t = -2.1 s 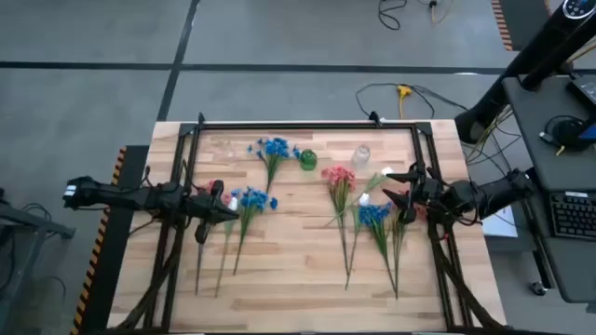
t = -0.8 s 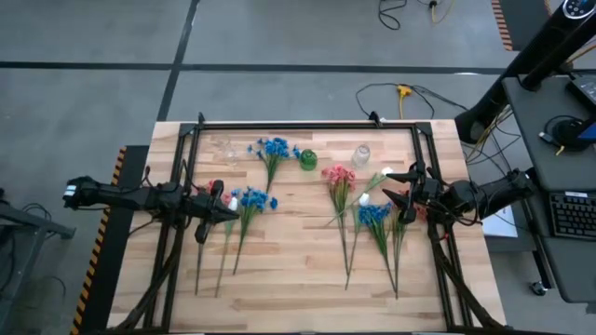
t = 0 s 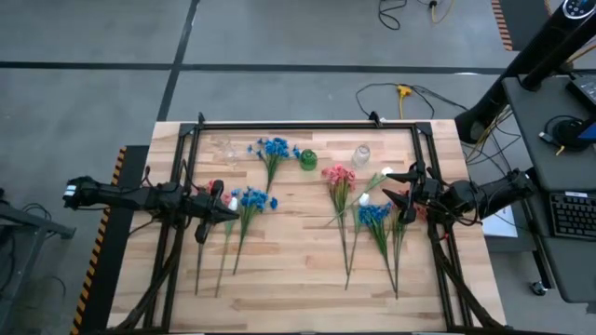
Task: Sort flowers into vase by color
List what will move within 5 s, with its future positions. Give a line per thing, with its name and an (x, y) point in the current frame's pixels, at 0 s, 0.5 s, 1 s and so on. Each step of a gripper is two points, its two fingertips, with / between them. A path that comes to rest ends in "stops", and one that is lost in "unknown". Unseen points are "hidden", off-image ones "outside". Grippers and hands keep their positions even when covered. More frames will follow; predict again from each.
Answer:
robot's left gripper: (239, 218)/(239, 218) (239, 218)/(239, 218) (239, 218)/(239, 218) (229, 202)/(229, 202) (225, 194)/(225, 194) (234, 177)/(234, 177) (246, 179)/(246, 179) (238, 173)/(238, 173) (247, 175)/(247, 175) stops
robot's right gripper: (380, 192)/(383, 178) (380, 192)/(383, 178) (380, 192)/(383, 178) (382, 191)/(382, 180) (387, 187)/(388, 175) (387, 178)/(389, 168) (380, 176)/(383, 167) (370, 173)/(377, 165) (361, 178)/(369, 170) (351, 184)/(362, 173) (340, 184)/(353, 173)

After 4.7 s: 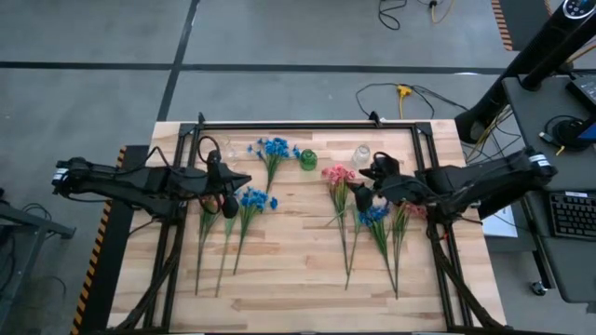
pink flower bunch: (340, 197) (340, 197) (340, 197) (339, 197) (339, 197) (337, 197) (334, 194) (328, 186) (314, 177) (294, 167) (288, 158)
robot's right gripper: (346, 182)/(358, 171) (332, 192)/(347, 181) (331, 205)/(347, 196) (329, 206)/(344, 197) (331, 204)/(340, 199) (333, 202)/(337, 200) (333, 198)/(334, 197) (328, 189)/(329, 188) (306, 182)/(306, 181) (291, 175)/(292, 174) (288, 170)/(288, 169)

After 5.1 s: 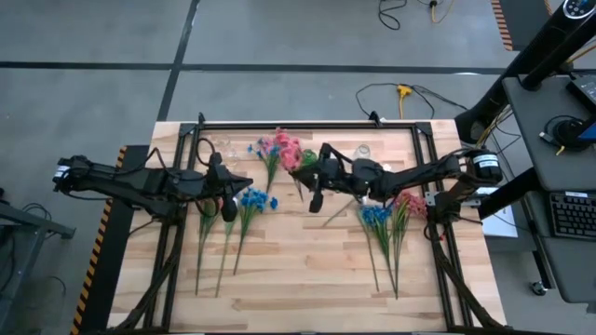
pink flower bunch: (288, 156) (305, 133) (300, 137) (305, 126) (316, 114) (318, 102) (318, 95) (320, 94) (317, 92) stops
robot's left gripper: (253, 181)/(253, 181) (255, 183)/(255, 183) (253, 183)/(253, 183) (254, 197)/(254, 197) (254, 212)/(254, 212) (252, 205)/(252, 205) (247, 189)/(247, 189) (245, 173)/(245, 173) stops
robot's right gripper: (290, 171)/(290, 169) (299, 148)/(299, 147) (296, 156)/(296, 155) (303, 136)/(303, 135) (319, 127)/(319, 126) (311, 117)/(311, 116) (312, 108)/(313, 107) (314, 108)/(314, 107) (311, 107)/(312, 106) stops

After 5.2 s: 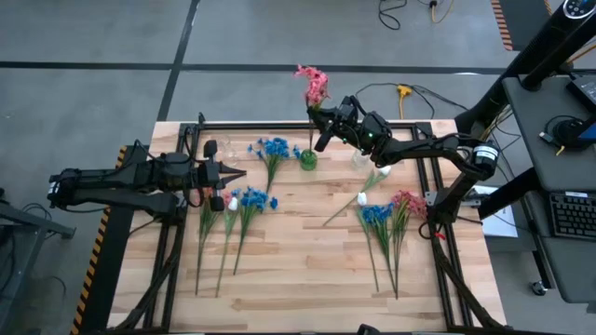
pink flower bunch: (314, 96) (309, 104) (301, 97) (293, 98) stops
blue flower bunch: (250, 212) (250, 212) (250, 212) (250, 212) (250, 212) (250, 212) (250, 212) (250, 212) (251, 213) (258, 215) (257, 199)
robot's left gripper: (246, 173)/(246, 173) (246, 173)/(246, 173) (246, 173)/(246, 173) (246, 174)/(246, 174) (253, 177)/(253, 177) (241, 204)/(241, 204) (238, 229)/(238, 230) (236, 232)/(245, 238) (238, 232)/(246, 238) (243, 234)/(243, 234) (249, 220)/(249, 220)
robot's right gripper: (308, 110)/(309, 108) (305, 117)/(310, 110) (308, 123)/(316, 112) (314, 131)/(322, 121) (321, 160)/(327, 150) (324, 167)/(330, 157) (325, 168)/(330, 157) (331, 172)/(336, 160) (332, 173)/(337, 161) (331, 175)/(336, 163) (334, 176)/(339, 165)

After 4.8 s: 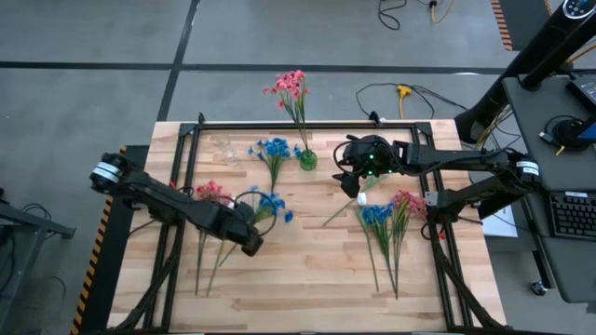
blue flower bunch: (261, 215) (251, 175) (239, 148) (229, 129) (218, 111) (214, 103) (215, 103) (215, 103) (217, 110) (225, 118) (226, 120)
robot's left gripper: (246, 231)/(247, 232) (244, 193)/(244, 193) (241, 159)/(242, 160) (236, 133)/(236, 133) (226, 120)/(226, 120) (221, 115)/(221, 115) (221, 119)/(221, 119) (219, 118)/(220, 119) (219, 119)/(223, 122) (214, 127)/(225, 135) (204, 136)/(215, 142)

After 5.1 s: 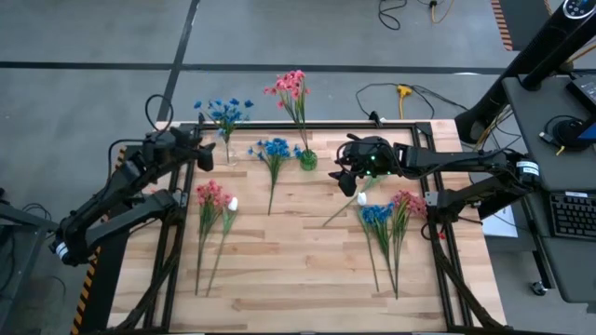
robot's left gripper: (203, 139)/(215, 144) (207, 138)/(216, 145) (213, 139)/(219, 152) (230, 149)/(234, 164) (231, 159)/(234, 174) (235, 167)/(239, 183) (242, 198)/(241, 217) (248, 245)/(240, 263) (254, 226)/(252, 244) (258, 213)/(261, 230) (269, 209)/(274, 225)
robot's right gripper: (328, 173)/(334, 162) (333, 187)/(339, 178) (347, 201)/(355, 193) (350, 203)/(354, 192) (349, 202)/(354, 191) (350, 202)/(353, 191) (350, 202)/(353, 191) (347, 213)/(348, 200) (345, 214)/(346, 202) (342, 213)/(341, 204) (341, 209)/(341, 209)

